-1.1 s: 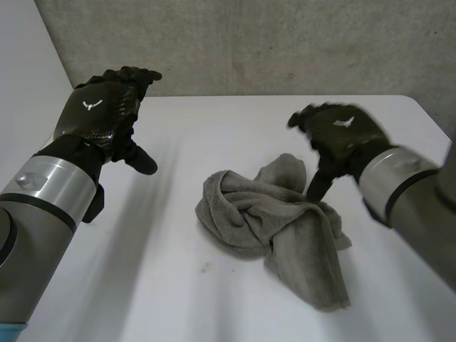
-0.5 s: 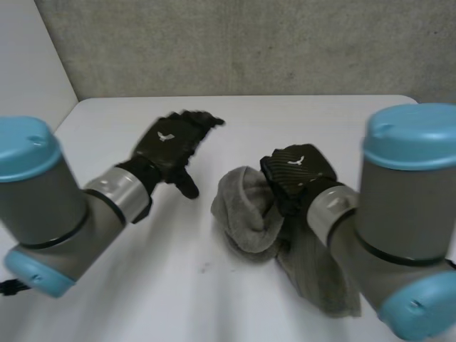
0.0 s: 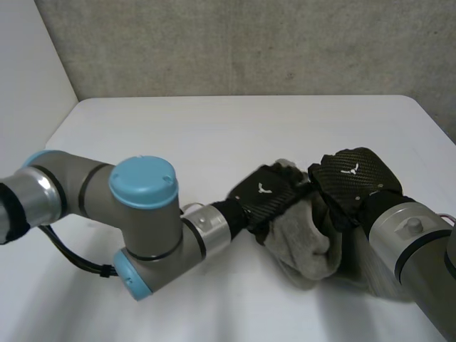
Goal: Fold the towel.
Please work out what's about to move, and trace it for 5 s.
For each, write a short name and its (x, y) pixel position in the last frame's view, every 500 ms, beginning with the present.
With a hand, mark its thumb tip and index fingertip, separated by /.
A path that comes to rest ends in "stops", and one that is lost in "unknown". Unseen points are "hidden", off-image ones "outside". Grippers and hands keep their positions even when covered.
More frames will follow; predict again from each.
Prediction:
gray towel: (329, 235) (290, 232) (251, 229) (212, 226) (215, 224) (218, 222) (216, 173) (210, 93) (243, 194) (242, 194) (239, 193)
left hand: (269, 239)/(311, 187) (237, 246)/(272, 187) (204, 253)/(234, 187) (172, 261)/(196, 187) (169, 230)/(190, 178) (166, 200)/(185, 168) (157, 158)/(172, 137) (142, 109)/(154, 93) (165, 236)/(181, 209) (161, 235)/(177, 204) (152, 223)/(166, 194)
right hand: (335, 223)/(318, 191) (331, 225)/(314, 196) (327, 227)/(310, 201) (323, 229)/(306, 206) (337, 224)/(318, 201) (352, 219)/(331, 196) (341, 181)/(323, 156) (312, 120)/(300, 93) (350, 263)/(312, 219) (288, 228)/(267, 184) (293, 206)/(280, 185)

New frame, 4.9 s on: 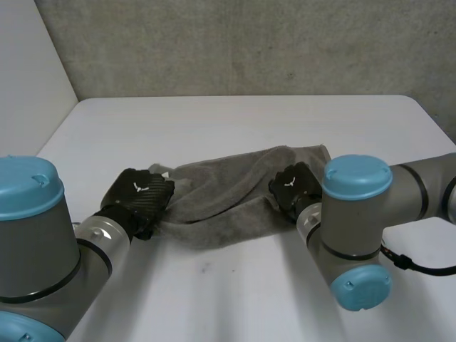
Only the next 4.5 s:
gray towel: (239, 194) (238, 188) (237, 182) (240, 73) (227, 185) (229, 186) (228, 187) (228, 171) (232, 120) (237, 47)
left hand: (153, 229)/(167, 199) (149, 197)/(161, 171) (144, 164)/(155, 143) outside (130, 222)/(150, 173) (114, 231)/(139, 185) (120, 240)/(135, 216) (65, 147)/(82, 123) (59, 78)/(74, 57) (87, 25)/(97, 10)
right hand: (288, 214)/(275, 194) (315, 171)/(302, 150) (343, 128)/(329, 107) outside (358, 194)/(346, 177) (381, 186)/(373, 172) (377, 190)/(370, 175) (428, 130)/(414, 112) (428, 74)/(413, 58) (393, 19)/(384, 10)

